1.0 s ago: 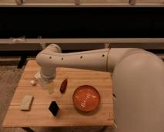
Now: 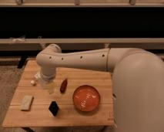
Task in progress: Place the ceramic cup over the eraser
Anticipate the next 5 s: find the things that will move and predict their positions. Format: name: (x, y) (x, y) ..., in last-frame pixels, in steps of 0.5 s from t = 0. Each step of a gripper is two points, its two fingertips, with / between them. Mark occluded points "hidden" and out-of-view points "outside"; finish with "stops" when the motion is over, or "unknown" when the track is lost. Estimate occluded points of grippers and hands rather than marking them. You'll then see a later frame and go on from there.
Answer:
white ceramic cup: (44, 81) (44, 81) (44, 81) (44, 81) (44, 81) (44, 81) (43, 79) (42, 78) (38, 75) (37, 83) (39, 90)
robot's right gripper: (50, 95)/(41, 79) (50, 94)/(41, 79) (50, 94)/(41, 79) (54, 87)/(44, 74) (54, 81)/(44, 70) (48, 82)/(38, 73) (45, 84)/(36, 77) (40, 80)/(37, 77) (35, 76)/(34, 76) (33, 82)/(32, 81) (36, 89)/(35, 88)

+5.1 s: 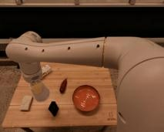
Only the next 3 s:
white ceramic cup: (40, 92) (42, 100) (49, 106) (54, 107) (55, 104) (56, 104) (57, 107)
robot's right gripper: (36, 91)/(35, 90) (36, 99)/(36, 97) (43, 105)/(43, 104) (51, 106)/(50, 105) (51, 102)/(50, 100) (54, 108)/(50, 96) (55, 111)/(50, 94)

